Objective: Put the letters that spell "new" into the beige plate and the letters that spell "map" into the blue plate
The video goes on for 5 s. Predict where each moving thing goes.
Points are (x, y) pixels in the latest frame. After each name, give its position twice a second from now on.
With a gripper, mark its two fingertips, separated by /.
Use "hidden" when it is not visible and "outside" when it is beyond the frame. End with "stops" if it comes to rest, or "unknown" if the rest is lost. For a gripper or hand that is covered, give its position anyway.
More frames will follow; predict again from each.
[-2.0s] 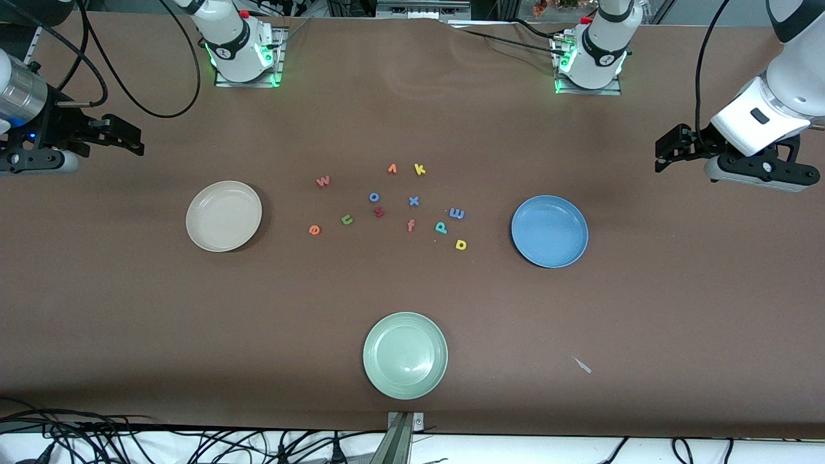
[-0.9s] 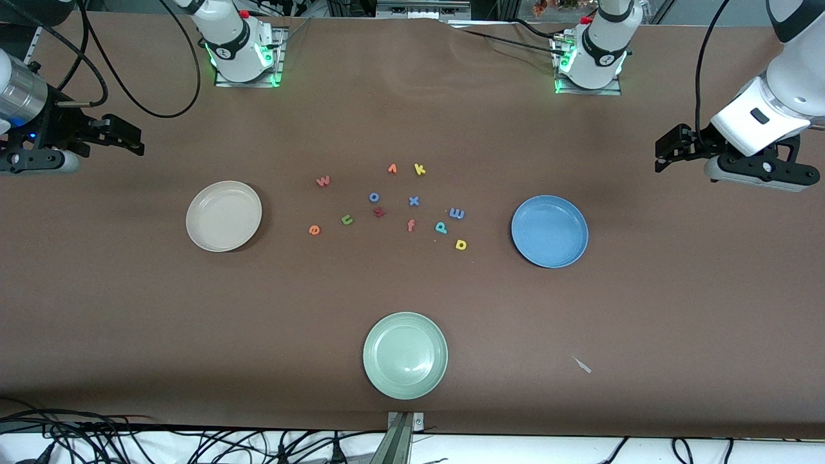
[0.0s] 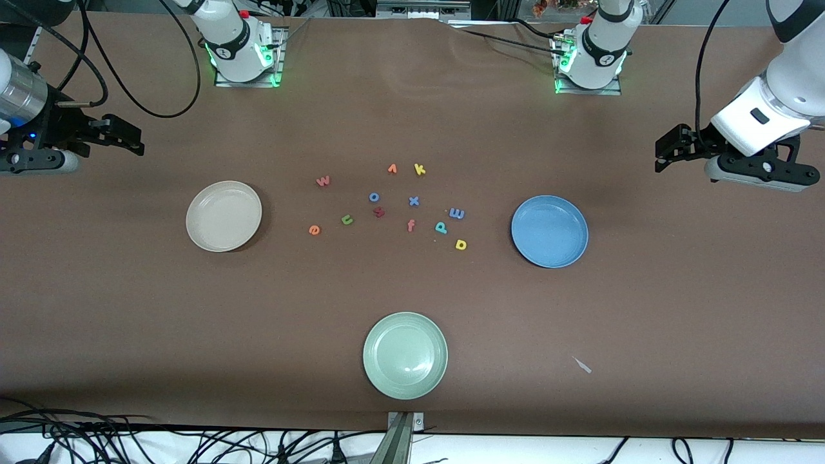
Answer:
robot's left gripper: (659, 168)/(713, 176) (659, 168)/(713, 176) (659, 168)/(713, 176) (659, 168)/(713, 176) (659, 168)/(712, 177) (659, 168)/(712, 176) (659, 168)/(712, 176) (654, 166)/(707, 175) (645, 165)/(697, 171) stops
robot's right gripper: (91, 152)/(140, 151) (91, 152)/(140, 151) (94, 152)/(143, 150) (132, 162)/(179, 157) (191, 196)/(233, 189) (245, 223)/(282, 220) (278, 226)/(311, 226) (291, 228)/(323, 227) (299, 230)/(324, 230) (304, 231)/(320, 231) (308, 231)/(318, 231)

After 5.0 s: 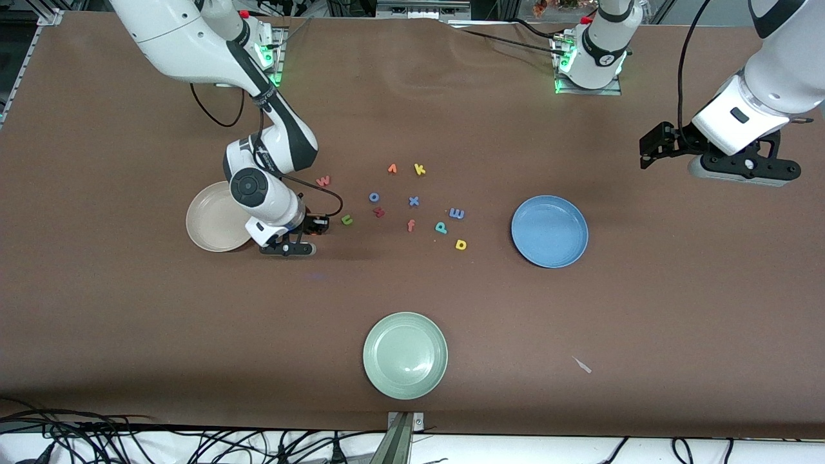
robot's left gripper: (644, 164)/(697, 170) (644, 164)/(697, 170) (644, 164)/(697, 170) (644, 164)/(697, 170) (628, 174)/(678, 180) (588, 214)/(631, 217) (517, 234)/(555, 229) (484, 241)/(519, 230) (457, 228)/(486, 211) (454, 219)/(474, 201) (455, 222)/(471, 207)
robot's right gripper: (308, 231)/(318, 231) (288, 228)/(299, 228) (241, 222)/(252, 221) (224, 219)/(241, 215) (242, 209)/(276, 205) (274, 195)/(308, 191) (297, 185)/(329, 181) (310, 180)/(340, 174) (310, 182)/(335, 176) (313, 182)/(332, 177) (317, 181)/(329, 178)

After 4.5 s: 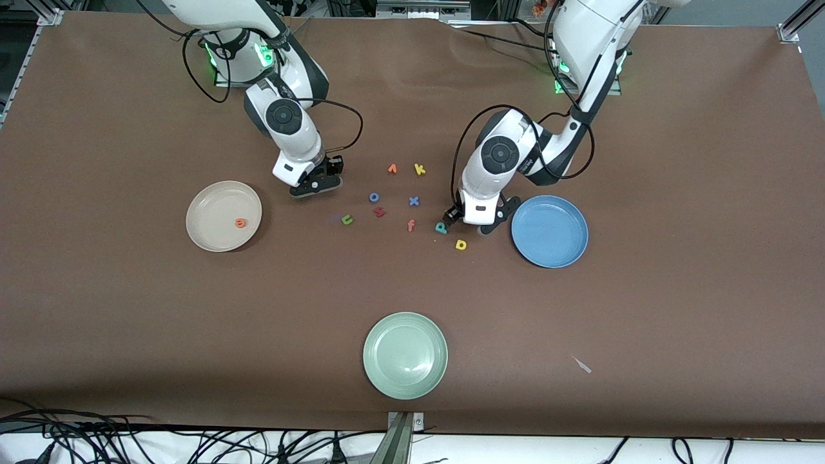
robot's left gripper: (455, 219)/(474, 201) (455, 222)/(471, 207) (451, 218)/(465, 205) (456, 216)/(462, 210) (483, 221)/(490, 215) (536, 236)/(546, 231) (552, 242)/(561, 238) (544, 246)/(565, 237) (526, 249)/(559, 235) (508, 249)/(540, 233) (503, 250)/(534, 234)
robot's right gripper: (314, 182)/(331, 177) (317, 181)/(329, 178) (292, 190)/(306, 187) (240, 216)/(255, 213) (227, 228)/(255, 224) (263, 222)/(299, 220) (310, 218)/(344, 220) (327, 221)/(358, 223) (334, 221)/(359, 223) stops

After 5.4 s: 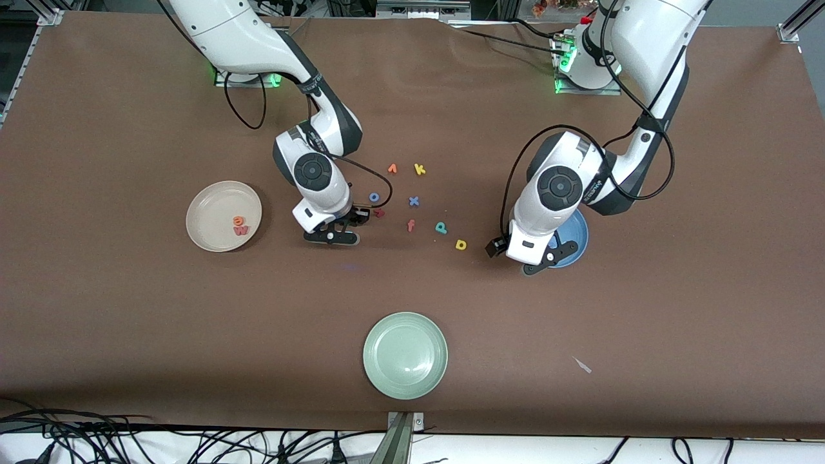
robot's left gripper: (498, 251)/(530, 234) (495, 250)/(527, 234) (495, 250)/(527, 234) (487, 249)/(518, 231) (478, 250)/(508, 230) (474, 248)/(503, 229) (471, 248)/(500, 228) (463, 243)/(490, 222) (450, 240)/(474, 218) (443, 237)/(467, 216) (441, 236)/(463, 216)
robot's right gripper: (342, 222)/(353, 223) (343, 222)/(354, 222) (329, 223)/(341, 223) (268, 231)/(281, 229) (220, 231)/(233, 229) (206, 226)/(240, 220) (185, 202)/(224, 194) (163, 177)/(206, 168) (135, 163)/(181, 153) (108, 146)/(158, 140) (100, 141)/(151, 139)

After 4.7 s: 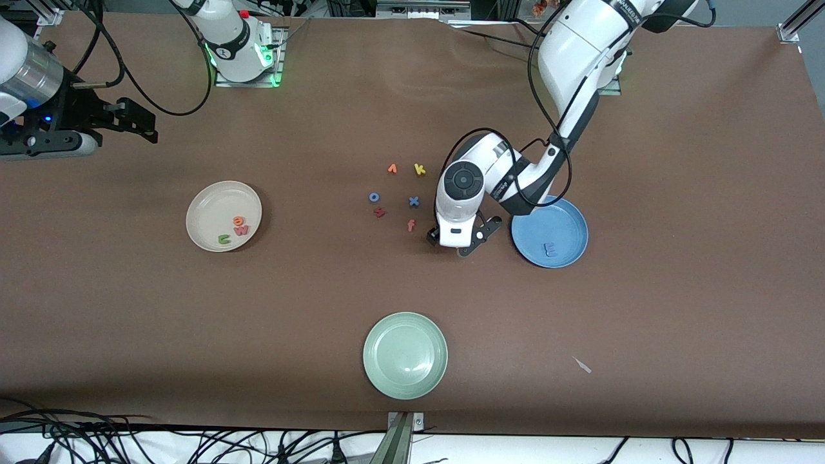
robot's left gripper: (441, 236)/(464, 216) (442, 236)/(463, 217) (438, 235)/(457, 218) (438, 236)/(454, 222) (435, 231)/(449, 219) (435, 229)/(445, 220) (439, 231)/(447, 224) (478, 243)/(487, 236) (516, 245)/(527, 240) (532, 247)/(543, 243) (537, 244)/(547, 240)

